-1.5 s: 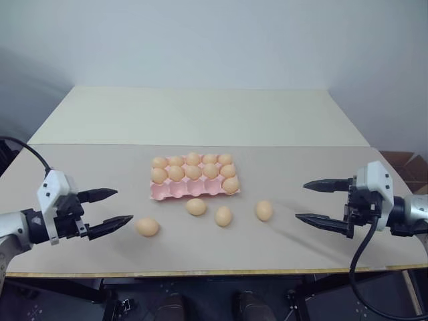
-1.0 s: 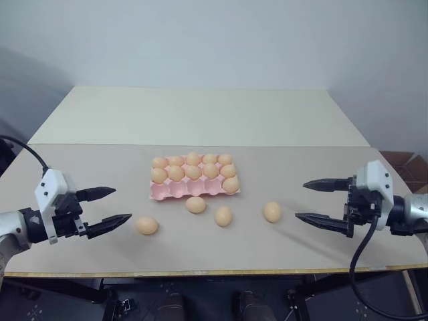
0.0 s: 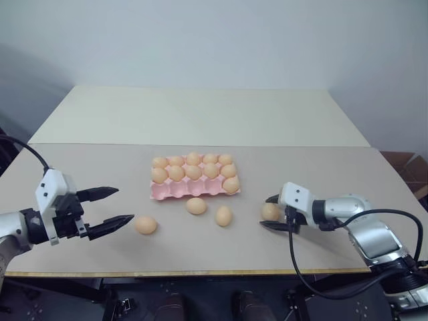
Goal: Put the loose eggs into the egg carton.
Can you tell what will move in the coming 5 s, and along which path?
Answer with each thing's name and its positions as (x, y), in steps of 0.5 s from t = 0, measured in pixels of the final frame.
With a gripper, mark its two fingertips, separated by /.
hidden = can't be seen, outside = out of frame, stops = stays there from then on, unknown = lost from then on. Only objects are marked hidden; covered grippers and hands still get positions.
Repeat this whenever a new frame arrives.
brown egg: (270, 213) (245, 202) (219, 190) (212, 187) (209, 186) (209, 186) (209, 186) (209, 186) hidden hidden (209, 186)
brown egg: (223, 216) (222, 216) (221, 216) (223, 216) (219, 216) (219, 216) (212, 204) (202, 188) (199, 183) (195, 185) (191, 187)
left gripper: (119, 190)/(134, 215) (119, 189)/(134, 214) (118, 188)/(134, 213) (119, 185)/(134, 211) (119, 185)/(134, 211) (124, 183)/(138, 209) (123, 183)/(138, 209) (122, 183)/(137, 209) (121, 185)/(136, 210) stops
right gripper: (265, 201)/(259, 223) (242, 186)/(234, 209) (219, 172)/(209, 195) (225, 154)/(212, 181) (291, 193)/(286, 223) (260, 185)/(256, 218) (229, 184)/(224, 211) (208, 174)/(202, 196) (205, 175)/(198, 192) (239, 182)/(233, 204) (274, 189)/(268, 216)

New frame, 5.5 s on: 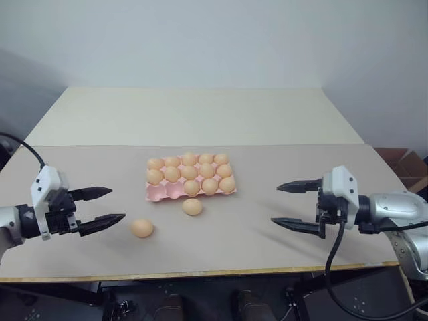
brown egg: (142, 228) (144, 227) (146, 227) (157, 188) (178, 179) (176, 189) stops
left gripper: (112, 191)/(126, 215) (142, 213)/(148, 242) (147, 219)/(152, 235) (154, 182)/(165, 196) (171, 167)/(182, 184) (151, 167)/(163, 190) (127, 178)/(140, 204) (123, 194)/(135, 221) (191, 189)/(199, 217) (203, 195)/(205, 222) (202, 199)/(204, 227)

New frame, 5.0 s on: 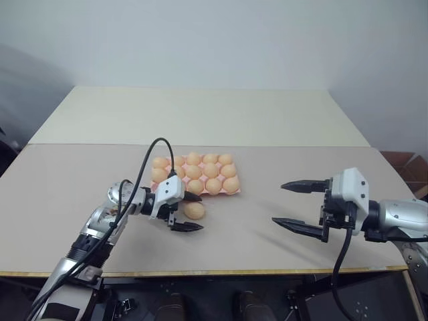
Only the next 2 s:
brown egg: (194, 211) (179, 203) (160, 192) (154, 187) (158, 188)
left gripper: (202, 199)/(204, 227) (184, 192)/(188, 214) (163, 182)/(169, 198) (154, 177)/(163, 192) (158, 175)/(168, 193)

